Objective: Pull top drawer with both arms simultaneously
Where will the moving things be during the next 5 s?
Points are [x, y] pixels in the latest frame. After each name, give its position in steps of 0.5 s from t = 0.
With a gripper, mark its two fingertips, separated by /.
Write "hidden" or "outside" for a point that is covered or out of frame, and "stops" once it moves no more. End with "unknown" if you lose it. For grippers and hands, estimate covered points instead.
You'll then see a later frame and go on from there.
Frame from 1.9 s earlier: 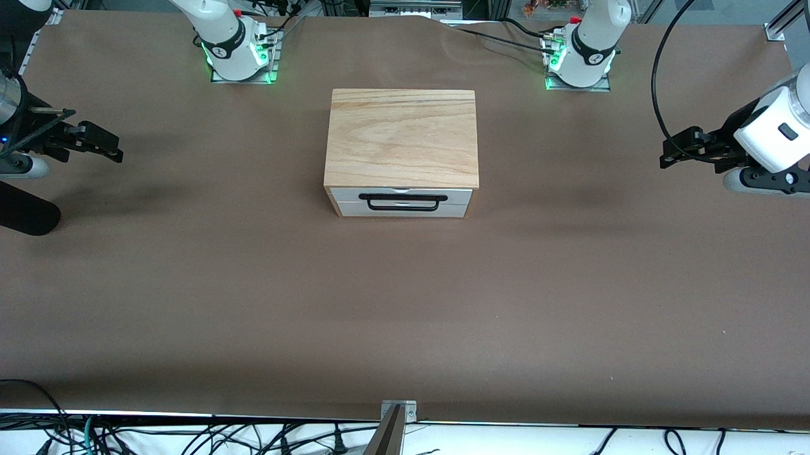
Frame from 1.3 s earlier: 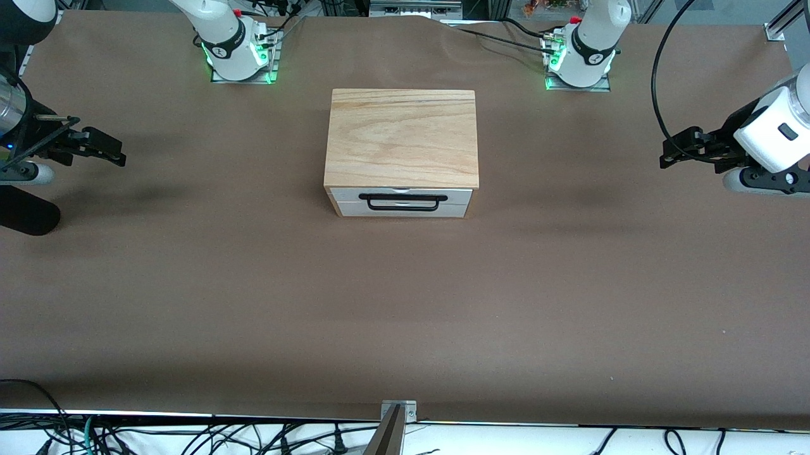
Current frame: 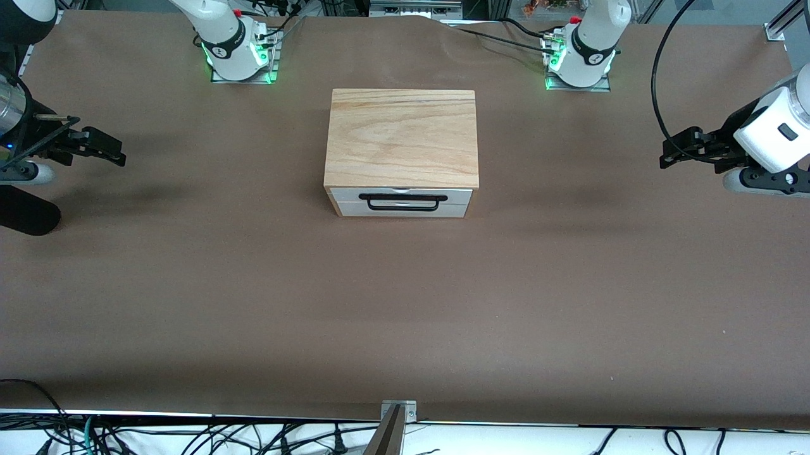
robot's left gripper: [662, 163]/[712, 168] [662, 165]/[712, 170] [650, 172]/[698, 177] [594, 192]/[636, 200] [525, 210]/[554, 217] [486, 211]/[504, 225] [460, 210]/[472, 224] [447, 203]/[456, 218] [433, 197]/[442, 212] [430, 198]/[437, 210] [430, 204]/[434, 210]
robot's right gripper: [73, 161]/[122, 162] [92, 164]/[139, 163] [139, 168]/[182, 162] [212, 188]/[241, 181] [269, 224]/[284, 215] [328, 239]/[336, 228] [357, 241]/[359, 232] [370, 230]/[370, 225] [376, 221]/[377, 213] [378, 212]/[379, 206] [379, 210]/[379, 206]

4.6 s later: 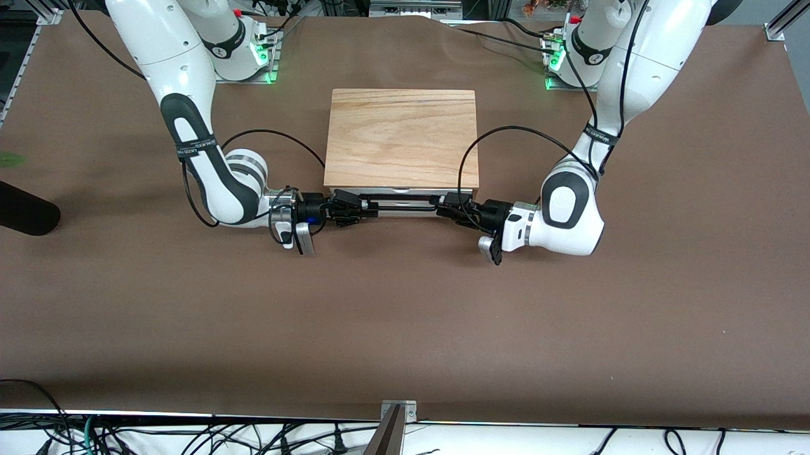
white-fronted wooden drawer with black handle: [401, 152] [401, 152] [401, 152] [401, 154] [401, 162] [401, 174] [400, 185] [399, 194] [398, 202] [397, 209] [398, 209]
robot's left gripper: [430, 199]/[436, 210] [429, 204]/[432, 209] [428, 205]/[430, 209] [427, 205]/[430, 209] [426, 213]/[429, 217] [426, 227]/[428, 230] [425, 240]/[427, 244] [424, 255]/[427, 258] [423, 265]/[426, 268] [423, 268]/[425, 271] [425, 287]/[431, 290]
robot's right gripper: [378, 211]/[379, 206] [379, 210]/[379, 207] [378, 210]/[379, 207] [378, 211]/[378, 207] [377, 217]/[377, 214] [375, 231]/[376, 228] [374, 244]/[374, 241] [372, 258]/[373, 255] [371, 268]/[372, 265] stops

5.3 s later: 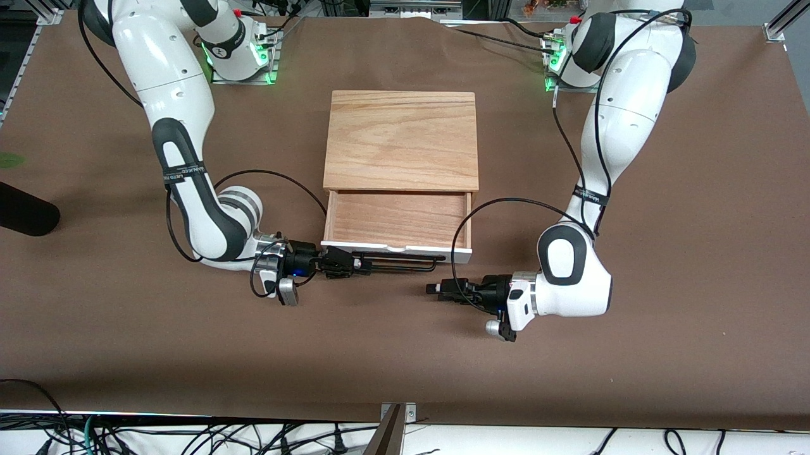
robot's left gripper: [426, 289]/[436, 295] [426, 287]/[441, 297] [426, 288]/[441, 296] [436, 279]/[455, 291] [468, 273]/[491, 288] [507, 273]/[537, 293] [553, 263]/[589, 285] [611, 253]/[656, 276] [666, 227]/[715, 246] [695, 190]/[746, 207] [701, 168]/[751, 185]
robot's right gripper: [372, 270]/[372, 267] [370, 276]/[371, 266] [360, 276]/[365, 260] [323, 276]/[339, 257] [265, 278]/[291, 254] [206, 245]/[244, 224] [144, 222]/[187, 205] [109, 173]/[156, 163] [89, 157]/[136, 152] [51, 150]/[98, 156] [63, 150]/[109, 158]

